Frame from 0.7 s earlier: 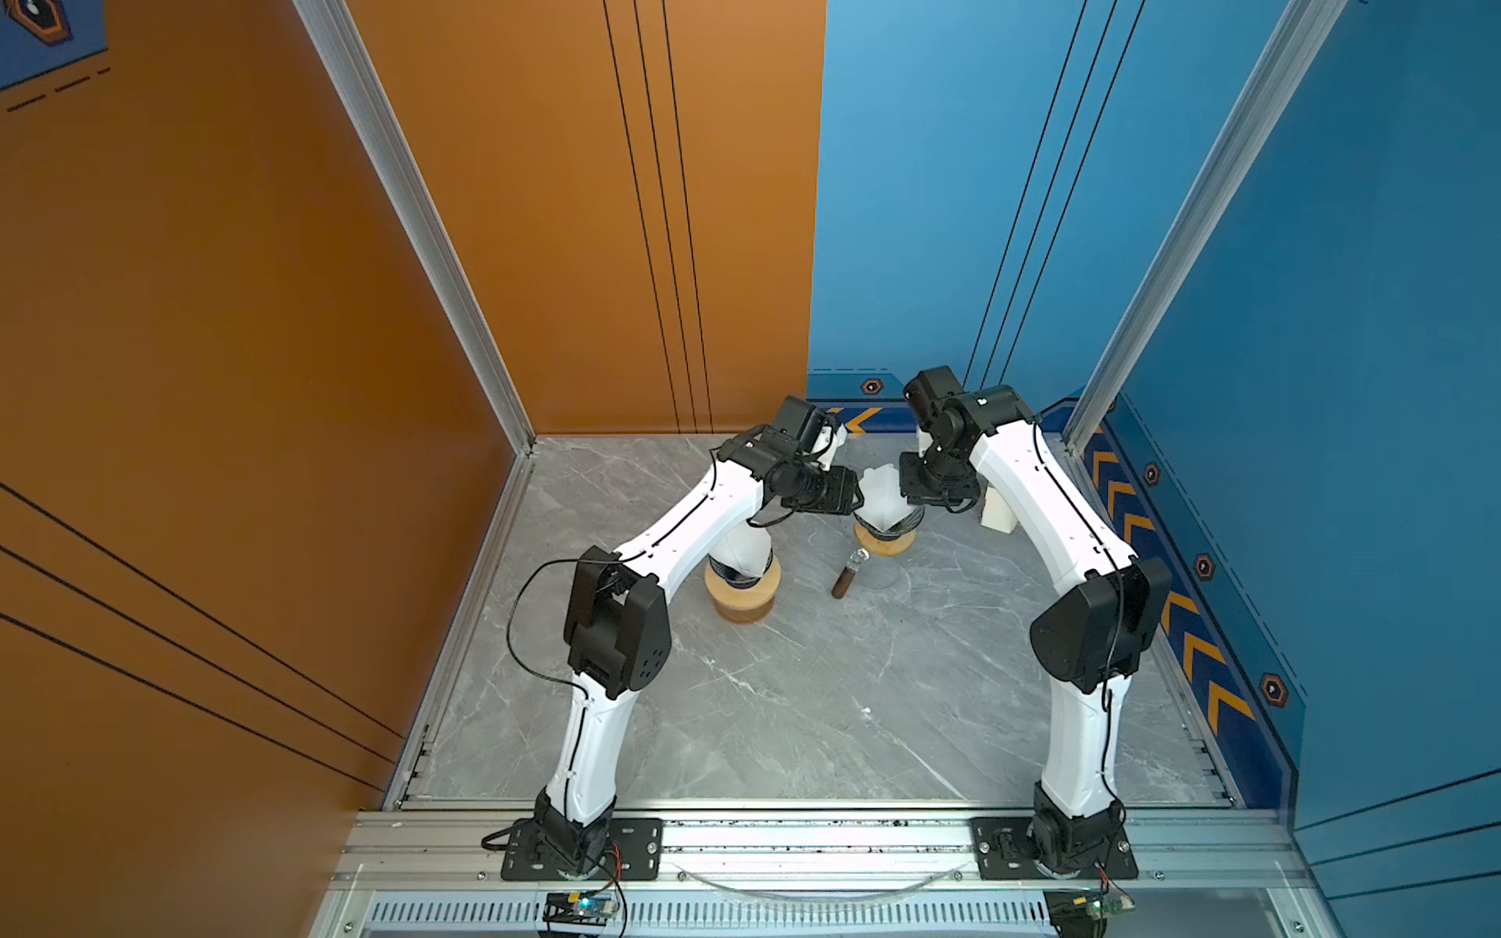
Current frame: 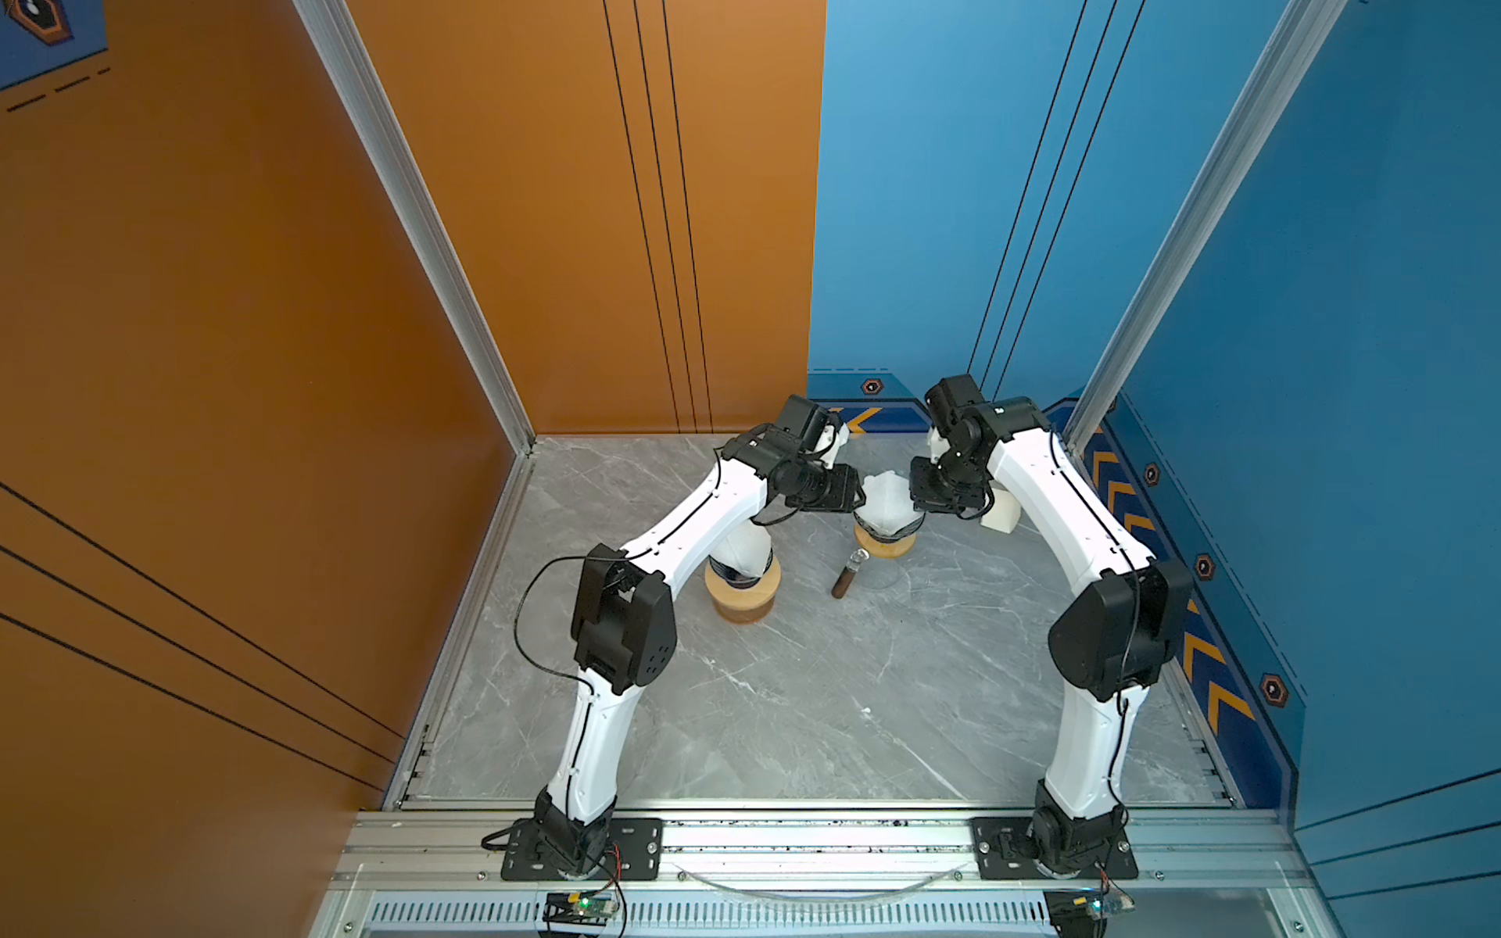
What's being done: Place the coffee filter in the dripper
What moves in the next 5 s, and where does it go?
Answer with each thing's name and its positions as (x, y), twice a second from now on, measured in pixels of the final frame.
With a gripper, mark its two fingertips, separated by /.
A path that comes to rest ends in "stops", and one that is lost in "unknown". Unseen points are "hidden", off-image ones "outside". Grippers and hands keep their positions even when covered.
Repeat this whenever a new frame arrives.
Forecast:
robot's left gripper: (839, 500)/(865, 500) (839, 500)/(864, 500) (839, 503)/(863, 503) (839, 503)/(863, 503) (835, 494)/(868, 494) (809, 463)/(859, 467) (706, 491)/(771, 502) (614, 588)/(678, 584) (569, 614)/(630, 596) (559, 597)/(621, 584) (557, 584)/(617, 574)
robot's right gripper: (919, 507)/(930, 508) (915, 512)/(925, 514) (907, 502)/(926, 506) (909, 508)/(928, 512) (906, 501)/(935, 506) (924, 477)/(968, 484) (976, 482)/(1042, 495) (1016, 549)/(1081, 571) (1017, 565)/(1077, 588) (995, 554)/(1055, 569) (990, 560)/(1050, 573)

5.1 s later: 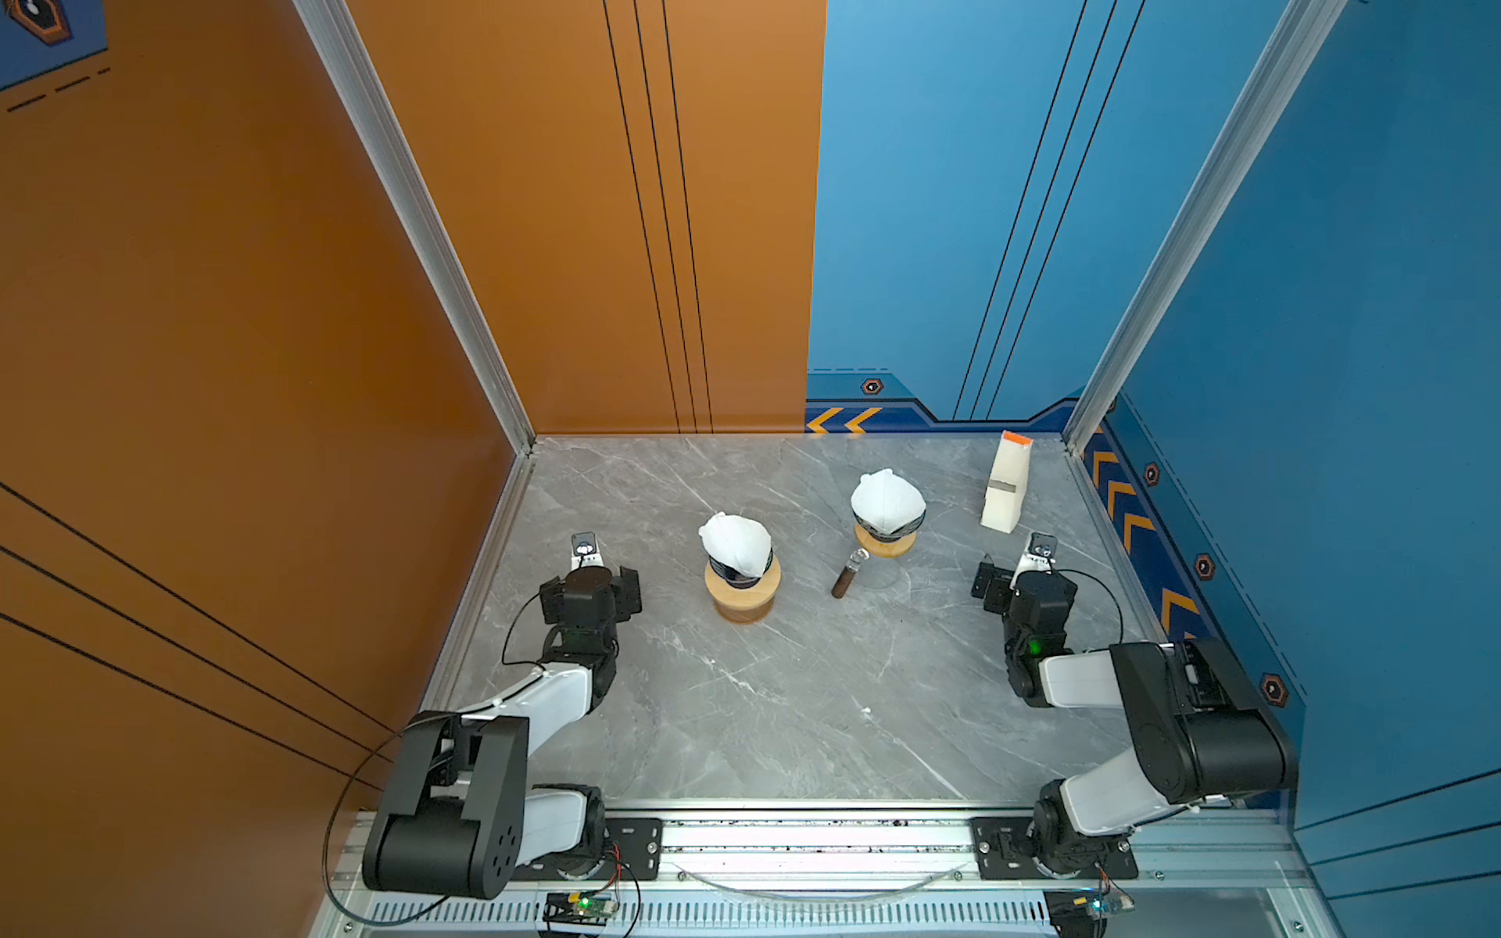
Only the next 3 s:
robot's left gripper: (561, 580)/(620, 571) (582, 565)/(639, 560) stops

